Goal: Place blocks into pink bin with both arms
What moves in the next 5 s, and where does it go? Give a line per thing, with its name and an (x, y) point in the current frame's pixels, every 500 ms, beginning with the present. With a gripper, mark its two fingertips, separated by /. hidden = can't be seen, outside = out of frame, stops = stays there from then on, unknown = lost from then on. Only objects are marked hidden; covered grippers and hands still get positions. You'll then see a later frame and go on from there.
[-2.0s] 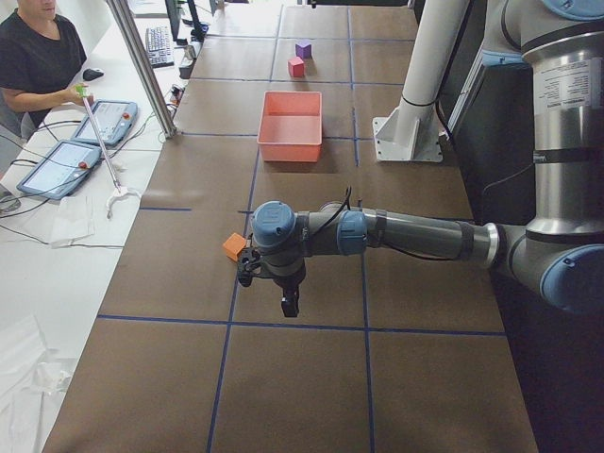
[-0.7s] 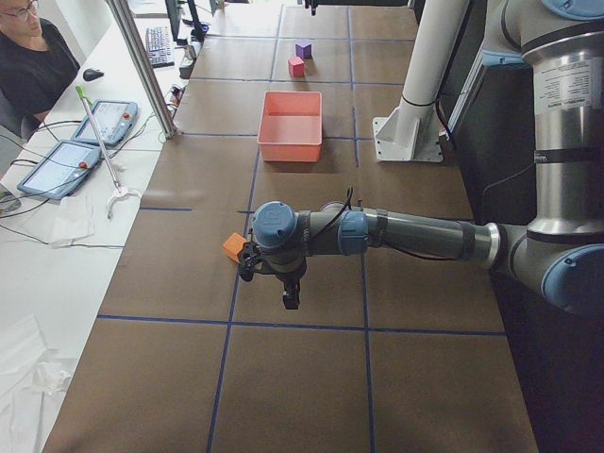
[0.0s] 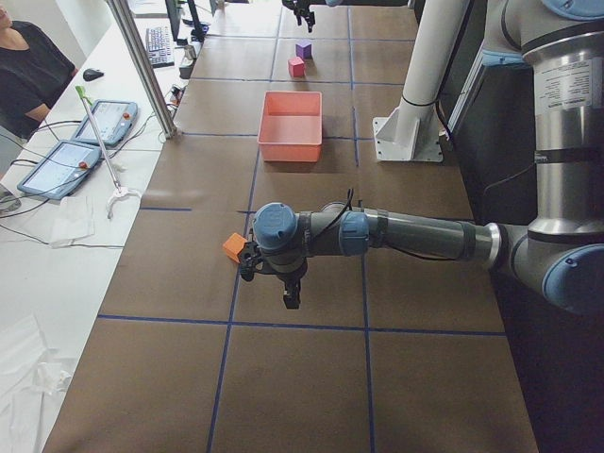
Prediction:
purple block: (303, 50) (303, 50) (303, 50) (303, 48) (302, 45) (304, 49) (309, 65) (310, 89) (309, 116) (309, 126) (309, 126)
robot's left gripper: (296, 301)/(299, 268) (297, 301)/(299, 268) (297, 301)/(299, 268) (297, 300)/(299, 267) (297, 300)/(299, 267) (295, 299)/(298, 266) (290, 275)/(302, 248) (287, 236)/(303, 214) (289, 223)/(307, 206) (284, 225)/(305, 212) (288, 232)/(308, 219)
robot's right gripper: (312, 34)/(302, 28) (313, 42)/(302, 36) (314, 47)/(303, 41) (312, 52)/(301, 46) (310, 55)/(302, 51) (308, 49)/(300, 45) (311, 66)/(305, 62) (317, 92)/(313, 87) (313, 105)/(309, 96) stops

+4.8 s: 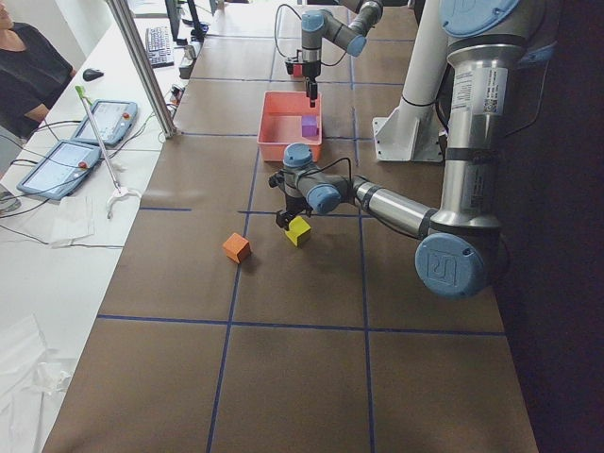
yellow block: (298, 230) (298, 230) (298, 219) (298, 184) (298, 149) (295, 138) (290, 139) stops
robot's left gripper: (287, 229)/(307, 217) (289, 238)/(309, 225) (293, 234)/(306, 224) (289, 165)/(296, 154) (296, 127)/(301, 114) (298, 132)/(306, 113) (299, 131)/(307, 112) (300, 132)/(307, 113) (300, 132)/(307, 113) (298, 126)/(306, 107) (278, 127)/(289, 108)
robot's right gripper: (313, 108)/(310, 99) (315, 109)/(312, 100) (314, 97)/(312, 88) (307, 64)/(307, 56) (303, 51)/(302, 42) (299, 54)/(298, 45) (296, 63)/(291, 54) (298, 66)/(290, 57) (303, 73)/(295, 64) (304, 76)/(297, 70) (300, 73)/(294, 67)

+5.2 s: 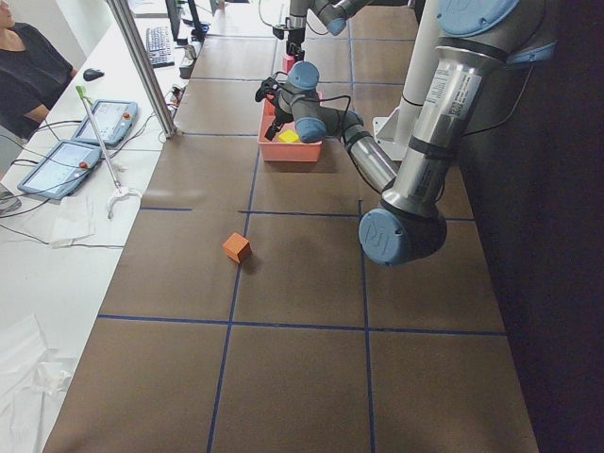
red block: (292, 63) (289, 81) (287, 99) (285, 112) (286, 115) stops
orange block: (237, 247) (237, 247) (237, 247) (237, 247) (237, 247) (237, 247) (236, 244) (236, 239) (240, 217) (257, 160) (278, 133)
robot's left gripper: (270, 139)/(283, 122) (253, 178)/(272, 164) (237, 204)/(255, 188) (234, 234)/(255, 218) (226, 250)/(246, 233) (228, 254)/(246, 236) (236, 253)/(254, 235) (237, 255)/(255, 239) (233, 233)/(245, 223) (248, 168)/(254, 156) (289, 130)/(293, 117)
robot's right gripper: (298, 74)/(292, 69) (298, 90)/(296, 86) (302, 107)/(300, 100) (302, 101)/(299, 94) (307, 87)/(305, 79) (308, 86)/(306, 79) (308, 86)/(307, 78) (308, 86)/(307, 78) (308, 86)/(307, 78) (310, 82)/(308, 75) (310, 80)/(308, 73)

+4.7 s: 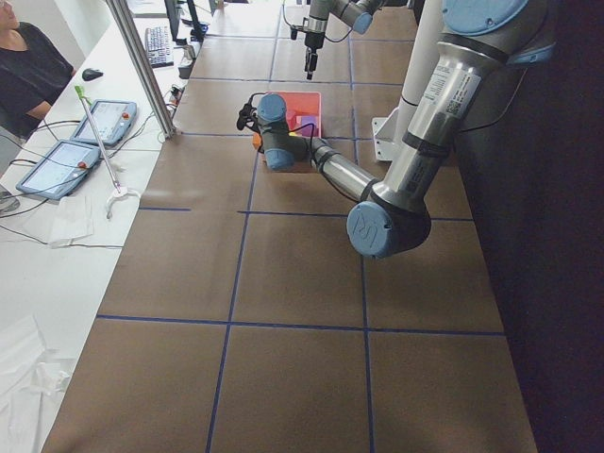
orange block: (262, 142) (286, 128) hidden hidden (306, 135) stops
robot's left gripper: (265, 151)/(270, 138) (295, 127)/(299, 114) (294, 133)/(301, 111) (290, 141)/(297, 119) (266, 194)/(279, 173) (246, 239)/(262, 215) (245, 262)/(257, 232) (258, 290)/(269, 258) (276, 317)/(283, 284) (295, 340)/(296, 304) (297, 336)/(298, 300)
robot's right gripper: (310, 81)/(308, 74) (310, 80)/(308, 73) (310, 80)/(308, 72) (307, 74)/(306, 66) (302, 50)/(300, 43) (304, 29)/(300, 21) (310, 13)/(305, 6) (316, 7)/outside stops

